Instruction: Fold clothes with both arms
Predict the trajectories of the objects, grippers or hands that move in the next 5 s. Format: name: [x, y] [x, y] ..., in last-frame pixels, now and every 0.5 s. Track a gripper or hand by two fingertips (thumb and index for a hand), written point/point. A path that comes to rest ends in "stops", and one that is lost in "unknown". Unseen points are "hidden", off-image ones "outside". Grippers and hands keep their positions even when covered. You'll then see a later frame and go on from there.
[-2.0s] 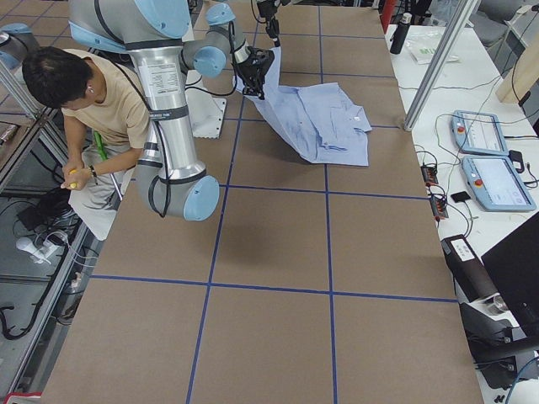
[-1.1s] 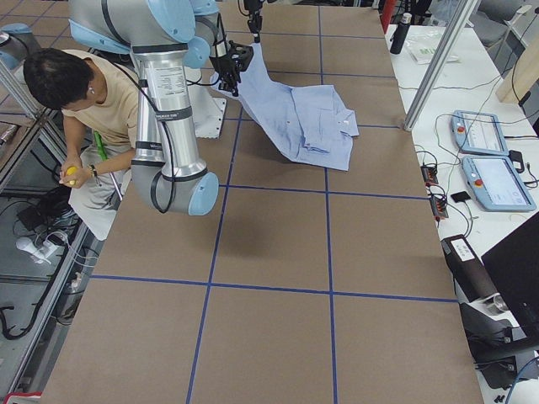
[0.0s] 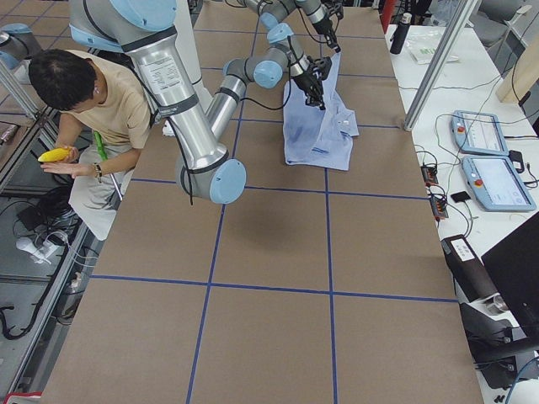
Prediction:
light blue shirt: [318, 123] [319, 124] [320, 124] [321, 125] [323, 126] [325, 126] [325, 126] [325, 126] [324, 126] [326, 123] [336, 109]
yellow toy corn: [54, 155] [69, 149] [83, 143] [83, 148] [79, 157] [75, 166] [74, 172] [76, 177] [78, 181] stops
hand on the left: [69, 150]/[63, 161] [79, 145]/[74, 154] [89, 139]/[86, 147] [88, 144]/[84, 151] [85, 152]/[78, 159] [82, 160]/[72, 167] [81, 165]/[70, 172] [81, 169]/[70, 177] [81, 174]/[71, 181] stops
hand on the right: [57, 162]/[40, 166] [68, 150]/[54, 154] [79, 138]/[68, 143] [79, 143]/[69, 149] [76, 152]/[65, 159] [73, 161]/[61, 170] [72, 167]/[62, 177] [73, 170]/[66, 182] [75, 174]/[69, 187] stops
robot's left gripper: [339, 52]/[339, 52] [347, 71]/[347, 71] [346, 75]/[346, 75] [347, 73]/[346, 77] [338, 69]/[334, 77] [312, 73]/[307, 79] [295, 81]/[290, 86] [291, 86]/[288, 90] [289, 89]/[288, 90] [302, 81]/[302, 81] [350, 72]/[350, 72]
robot's right gripper: [324, 110]/[324, 110] [339, 127]/[338, 127] [348, 142]/[348, 142] [354, 138]/[353, 145] [353, 124]/[352, 139] [343, 124]/[342, 140] [342, 124]/[341, 140] stops

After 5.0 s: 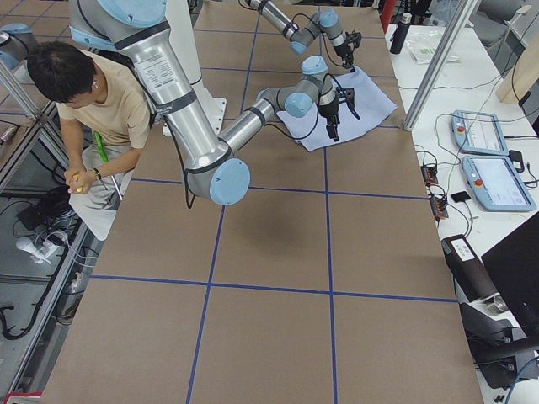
yellow toy corn: [78, 183] [78, 182] [77, 181] [76, 181] [76, 181] [75, 184] [75, 192] [74, 199] [74, 207] [73, 215] [73, 223]
green-handled reacher tool: [113, 177] [113, 177] [113, 177] [113, 177] [113, 177] [113, 177] [114, 178] [114, 179] [107, 186] [90, 199] [74, 213]
hand on the left: [81, 175]/[71, 183] [80, 174]/[70, 183] [80, 174]/[70, 183] [79, 173]/[69, 182] [79, 173]/[70, 181] [81, 170]/[72, 178] [90, 159]/[83, 168] [98, 148]/[93, 158] [99, 142]/[95, 152] [91, 141]/[86, 151] [83, 140]/[77, 149]
hand on the right: [75, 175]/[70, 189] [76, 176]/[70, 188] [76, 176]/[69, 188] [76, 177]/[68, 188] [75, 176]/[64, 187] [73, 177]/[63, 189] [71, 183]/[69, 197] [69, 189]/[75, 205] [69, 196]/[79, 213] [74, 206]/[81, 220] [78, 216]/[82, 227]
robot's left gripper: [353, 72]/[352, 72] [374, 70]/[374, 72] [366, 50]/[361, 58] [348, 49]/[344, 56] [345, 51]/[341, 58] [345, 51]/[341, 58] [345, 51]/[341, 58] [345, 51]/[341, 59] [344, 52]/[340, 59] [316, 68]/[313, 73] [287, 86]/[291, 88]
robot's right gripper: [338, 125]/[337, 141] [337, 123]/[336, 139] [326, 115]/[320, 130] [308, 115]/[297, 127] [299, 124]/[291, 132] [299, 128]/[291, 135] [298, 128]/[292, 135] [299, 128]/[294, 133] [297, 127]/[297, 128] [297, 122]/[297, 122] [297, 121]/[296, 121]

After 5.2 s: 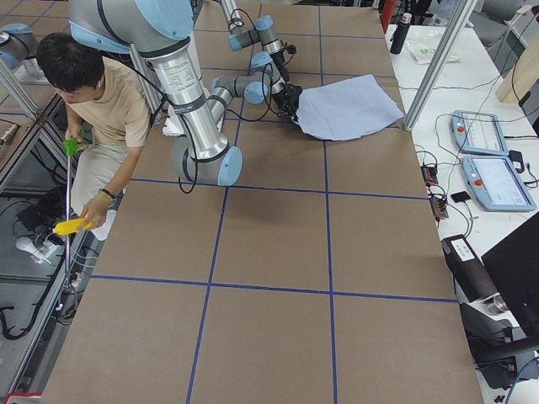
light blue shirt: [346, 109] [345, 109] [345, 110] [340, 111] [328, 114] [310, 116] [305, 116] [305, 116] [309, 115] [317, 114] [324, 113]
yellow toy corn: [72, 226] hidden hidden hidden [78, 279] [30, 355] [17, 385] [19, 393] [18, 397] [13, 396] [8, 380]
green-handled reacher tool: [68, 217] [78, 206] [88, 194] [93, 188] [80, 208] [47, 267] [34, 290] [31, 297] [25, 301] [18, 300] [20, 289]
hand on the left: [81, 140]/[74, 149] [78, 130]/[76, 138] [75, 121]/[78, 128] [77, 119]/[82, 124] [76, 140]/[78, 143] [62, 185]/[54, 191] [52, 204]/[40, 211] [43, 211]/[30, 218] [37, 214]/[23, 221] [33, 212]/[20, 219] [43, 209]/[31, 213]
hand on the right: [79, 219]/[83, 230] outside outside outside outside [90, 185]/[94, 194] stops
robot's left gripper: [284, 89]/[288, 90] [280, 95]/[284, 96] [278, 98]/[281, 99] [280, 99]/[280, 99] [274, 99]/[274, 99] [261, 88]/[261, 88] [257, 73]/[257, 73] [268, 70]/[268, 70] [297, 69]/[297, 69] [320, 68]/[320, 68] [334, 71]/[334, 72]
robot's right gripper: [297, 121]/[297, 121] [297, 121]/[297, 121] [296, 120]/[296, 120] [291, 123]/[290, 123] [271, 121]/[271, 121] [252, 112]/[251, 112] [258, 101]/[258, 102] [262, 96]/[262, 96] [290, 94]/[290, 94] [318, 91]/[317, 91] [335, 97]/[335, 97]

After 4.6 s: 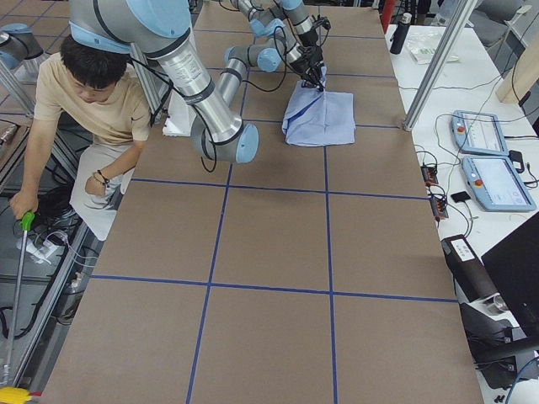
light blue shirt: [319, 114] [325, 113] [331, 113] stops
yellow toy corn: [12, 396] [7, 375] [2, 356] hidden hidden hidden hidden hidden hidden hidden hidden
green-handled reacher tool: [17, 300] [21, 286] [24, 272] [6, 248] [3, 241] [2, 236] hidden hidden hidden [53, 242] [64, 235]
hand on the left: [33, 211]/[19, 219] [46, 208]/[34, 212] [57, 205]/[49, 204] [37, 205]/[45, 202] [25, 220]/[25, 222] [13, 238]/[3, 243] outside outside outside [87, 164]/[77, 166] [90, 164]/[83, 165]
robot's left gripper: [323, 68]/[323, 68] [338, 73]/[338, 73] [350, 76]/[351, 77] [351, 64]/[350, 73] [340, 36]/[336, 46] outside/[326, 1] outside outside outside stops
robot's right gripper: [323, 91]/[323, 91] [336, 99]/[336, 99] [340, 99]/[337, 104] [345, 86]/[338, 100] [344, 98]/[341, 113] [337, 155]/[344, 175] [296, 227]/[301, 255] [272, 265]/[274, 295] [278, 262]/[280, 291] [279, 254]/[281, 284] [278, 255]/[281, 284]

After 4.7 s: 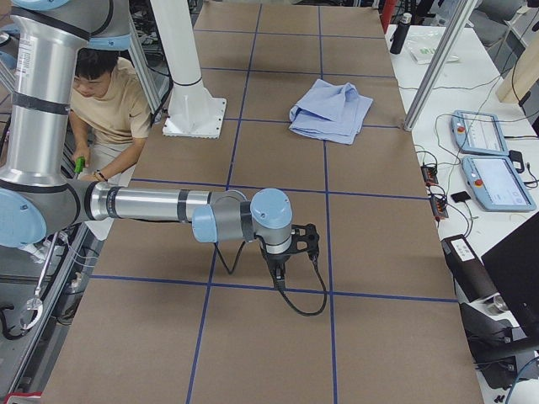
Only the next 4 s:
green-handled reacher tool: [53, 242] [75, 227] [98, 211] [114, 200] [109, 205] [106, 204] [103, 199] [99, 203] [96, 207]
hand on the left: [87, 164]/[77, 166] [93, 164]/[89, 163] [99, 164]/[101, 161] [104, 162]/[109, 159] [105, 155]/[101, 156] [107, 150]/[98, 152] [108, 145]/[99, 147] [106, 145]/[96, 147] [103, 145]/[93, 148]
hand on the right: [79, 179]/[83, 189] [90, 185]/[94, 195] [101, 191]/[105, 201] [109, 195]/[112, 205] [102, 189]/[103, 200] [99, 184]/[98, 196] [99, 180]/[96, 192] [95, 179]/[93, 190] [92, 178]/[89, 189]

